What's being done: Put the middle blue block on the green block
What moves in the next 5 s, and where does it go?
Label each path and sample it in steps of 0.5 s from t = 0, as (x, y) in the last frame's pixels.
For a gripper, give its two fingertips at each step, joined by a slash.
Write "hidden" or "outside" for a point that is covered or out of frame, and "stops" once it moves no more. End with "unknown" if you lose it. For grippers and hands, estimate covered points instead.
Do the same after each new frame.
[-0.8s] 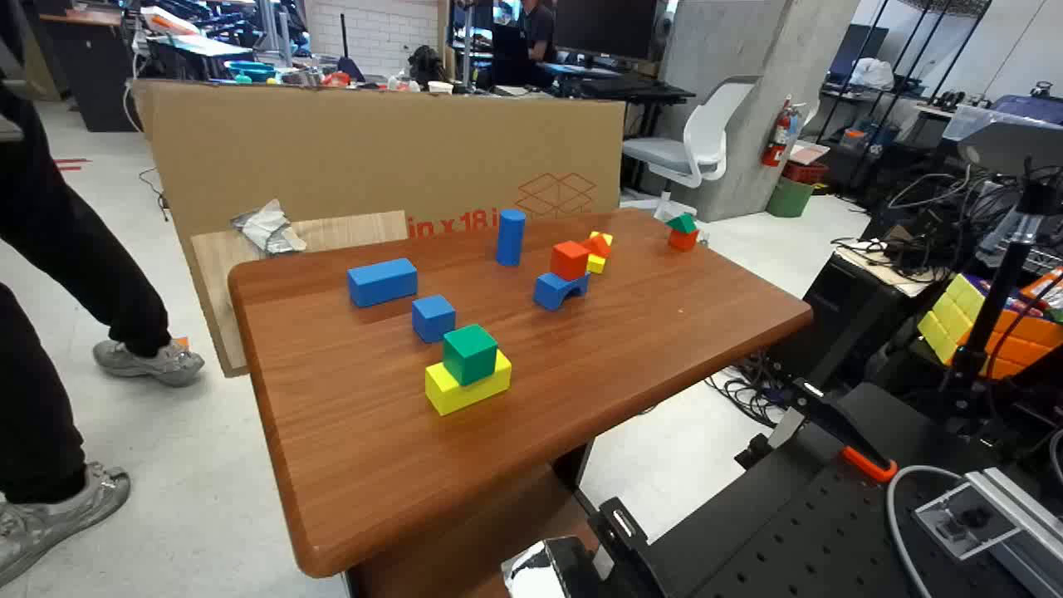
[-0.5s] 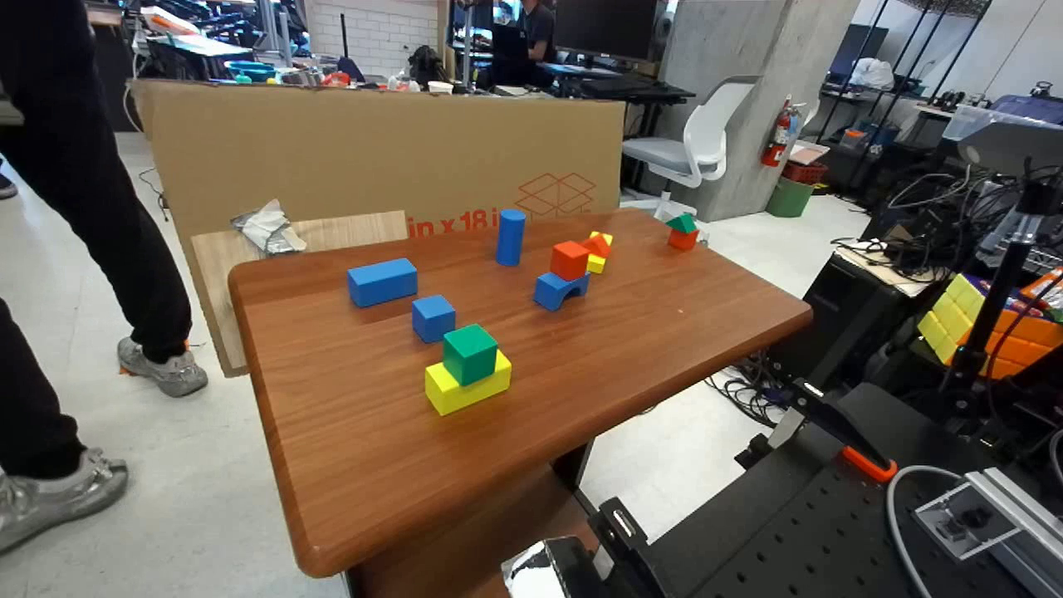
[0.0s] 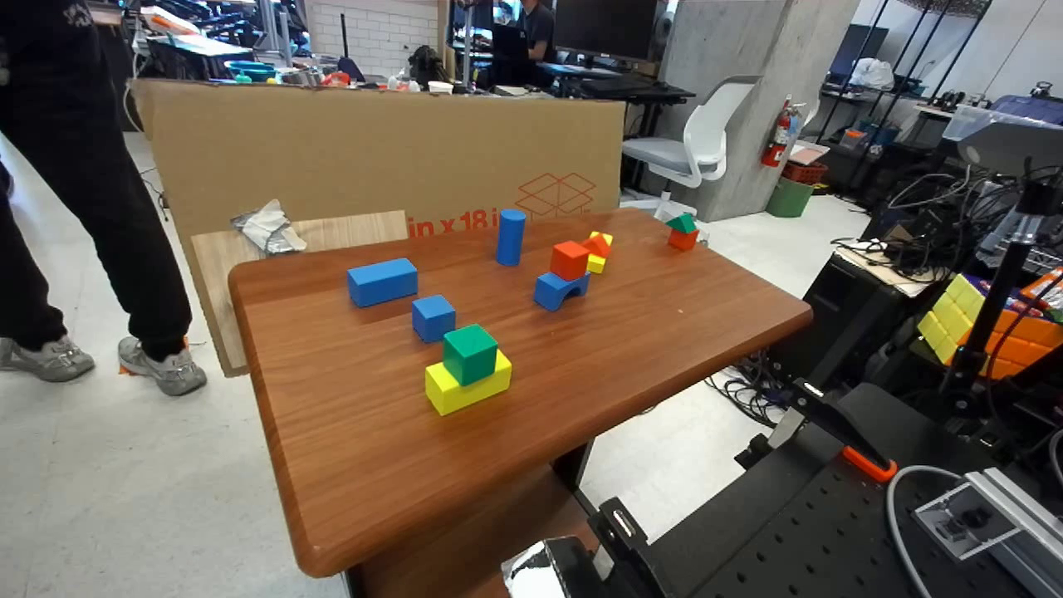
small blue cube: (433, 317) (433, 317) (433, 317) (433, 317) (433, 317) (433, 317) (433, 317) (433, 317) (434, 315) (438, 295) (445, 274)
gripper: outside outside (777, 34)/(644, 8) (684, 123)/(570, 120) (611, 164)/(506, 162) (554, 218)/(458, 231) (502, 262)/(405, 283) (495, 281)/(405, 307) (474, 315)/(412, 336) (460, 317)/(429, 327) (460, 279)/(427, 288)

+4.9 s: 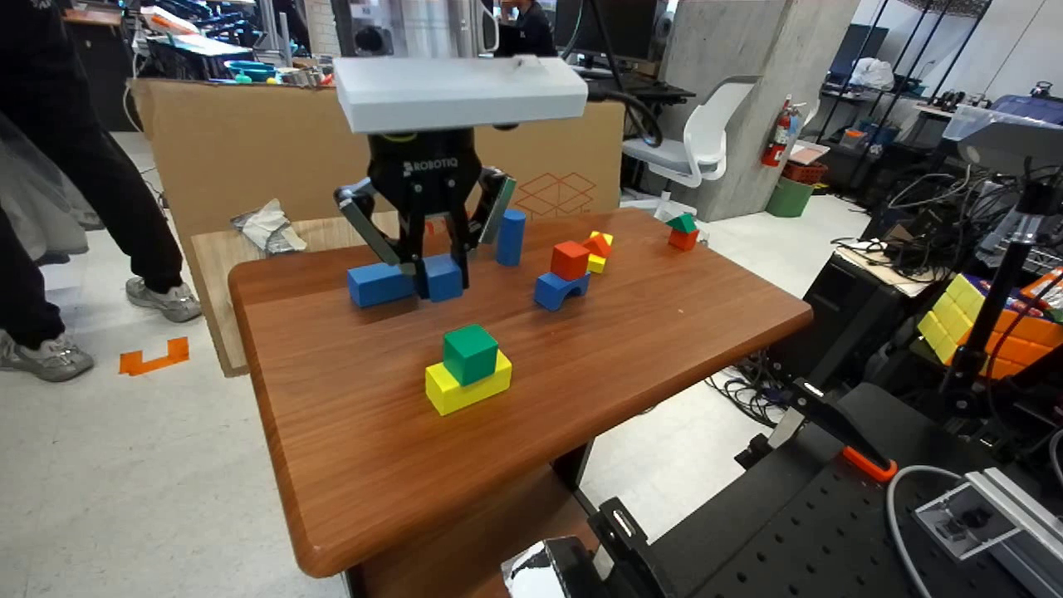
small blue cube: (442, 277) (467, 250) (481, 266) (492, 291) (502, 301) (496, 309) (490, 317) stops
gripper: (458, 285)/(426, 294) (485, 257)/(448, 265) (497, 261)/(456, 266) (511, 302)/(471, 311) (518, 307)/(480, 319) (511, 315)/(475, 329) (507, 322)/(470, 337) (505, 324)/(469, 340) (509, 317)/(462, 339) (533, 297)/(434, 343) (546, 207)/(420, 226)

